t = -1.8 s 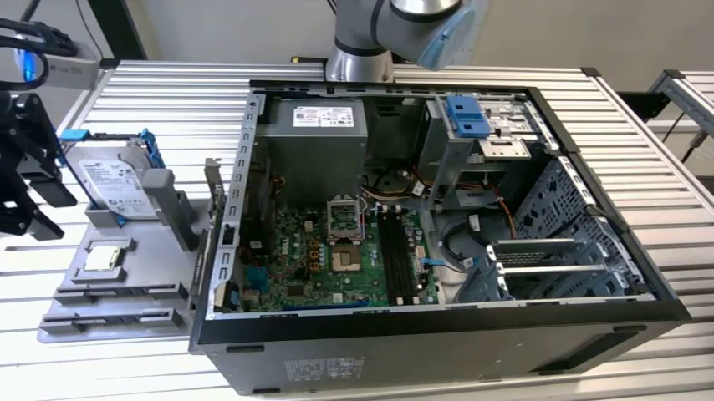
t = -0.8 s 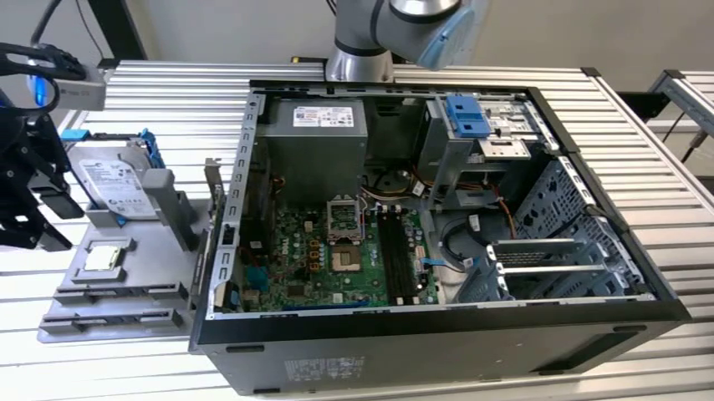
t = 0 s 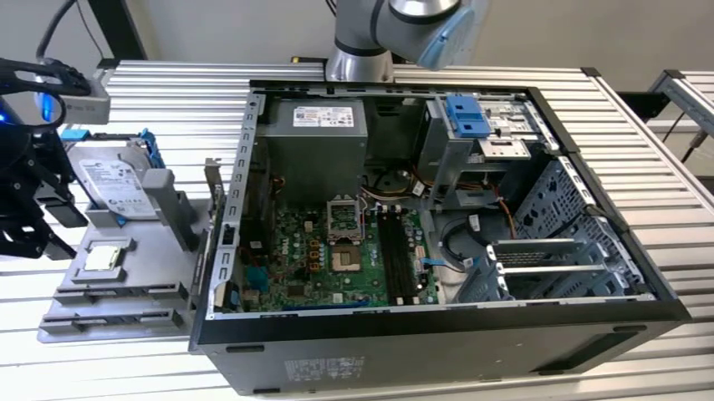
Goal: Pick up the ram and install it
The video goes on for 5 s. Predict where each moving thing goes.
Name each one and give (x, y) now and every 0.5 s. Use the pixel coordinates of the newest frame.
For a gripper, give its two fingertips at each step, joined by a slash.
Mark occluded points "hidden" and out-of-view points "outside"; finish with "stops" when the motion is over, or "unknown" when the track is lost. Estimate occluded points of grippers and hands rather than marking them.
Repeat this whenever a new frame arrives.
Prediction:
black robot gripper: (86, 224)/(75, 256) (87, 227)/(76, 259) (87, 231)/(76, 263) (86, 236)/(76, 268) (88, 244)/(78, 275) (90, 252)/(80, 283) (91, 257)/(83, 288) (93, 263)/(85, 295) (94, 268)/(87, 301) (94, 274)/(86, 306) (96, 279)/(87, 311)

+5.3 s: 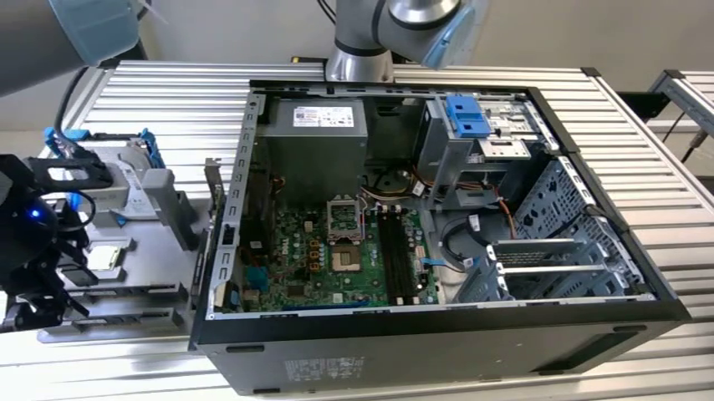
black robot gripper: (97, 282)/(88, 314) (100, 286)/(91, 317) (103, 289)/(95, 320) (106, 293)/(97, 324) (107, 298)/(99, 329) (108, 302)/(100, 333) (108, 304)/(100, 335) (108, 306)/(101, 334) (106, 314)/(104, 324) (106, 315)/(104, 322) (103, 313)/(102, 318)

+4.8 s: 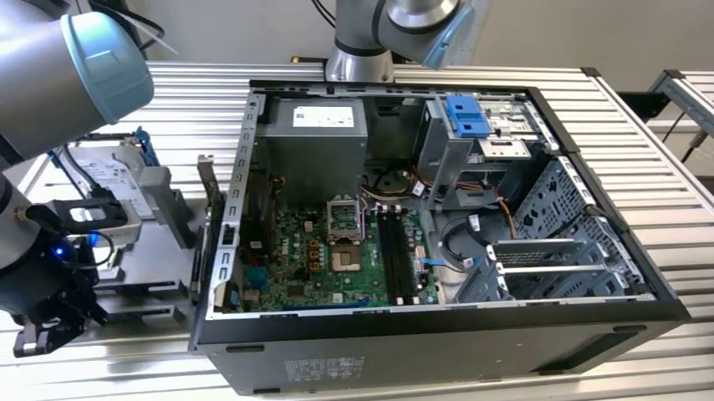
RAM stick: (109, 316) (103, 310) (97, 305) (91, 299) (85, 293) (81, 290) (76, 286) (69, 279) (59, 266) (48, 252) (37, 239)
black robot gripper: (106, 315)/(105, 321) (99, 309)/(98, 315) (92, 304)/(91, 309) (86, 298)/(84, 303) (79, 292)/(77, 298) (74, 288)/(71, 293) (68, 283)/(66, 289) (65, 281)/(62, 286) outside outside outside

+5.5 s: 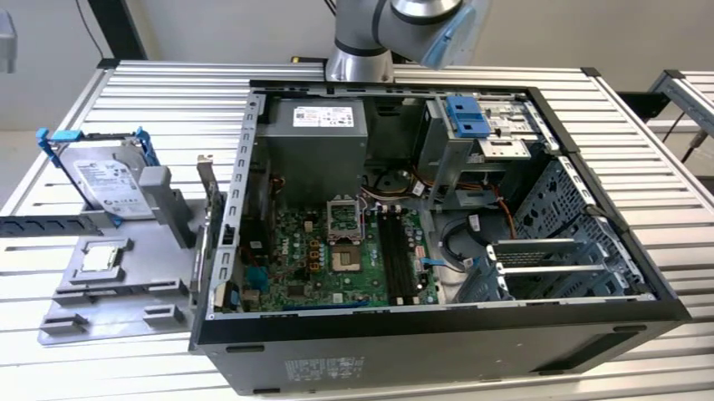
RAM stick: (27, 226) (24, 224) (24, 223) (47, 221) (74, 221) (101, 218) (128, 217) (154, 215) (181, 214) (208, 212) (234, 211)
black robot gripper: outside outside outside (18, 218)/(15, 225) (50, 217)/(47, 224) (81, 215)/(78, 222) (110, 213)/(107, 220) (138, 211)/(135, 218) (166, 210)/(163, 216) (194, 208)/(192, 215) (222, 206)/(220, 213)

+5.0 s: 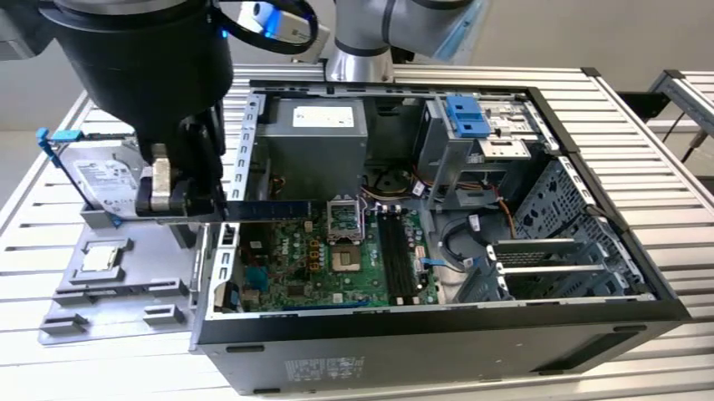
RAM stick: (234, 211) (263, 209) (292, 207) (319, 206) (342, 204) (365, 203) (386, 202) (413, 201) (446, 200) (452, 200) (454, 196)
black robot gripper: (222, 206)/(220, 213) (250, 204)/(248, 210) (279, 201)/(277, 208) (309, 199)/(308, 206) (334, 198)/(334, 204) (356, 197)/(356, 203) (374, 196)/(375, 202) (398, 195)/(399, 202) (430, 195)/(431, 202) (435, 194)/(436, 201) (437, 190)/(438, 197)

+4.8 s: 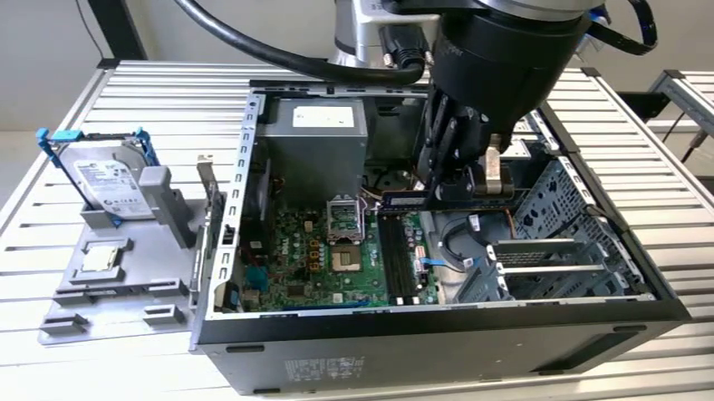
RAM stick: (455, 199) (452, 190) (447, 177) (441, 162) (436, 146) (431, 132) (429, 121) stops
black robot gripper: (438, 194)/(440, 200) (435, 184)/(436, 191) (430, 171)/(431, 178) (424, 156)/(425, 163) (420, 140)/(421, 147) (417, 124)/(418, 130) (415, 113)/(416, 120) stops

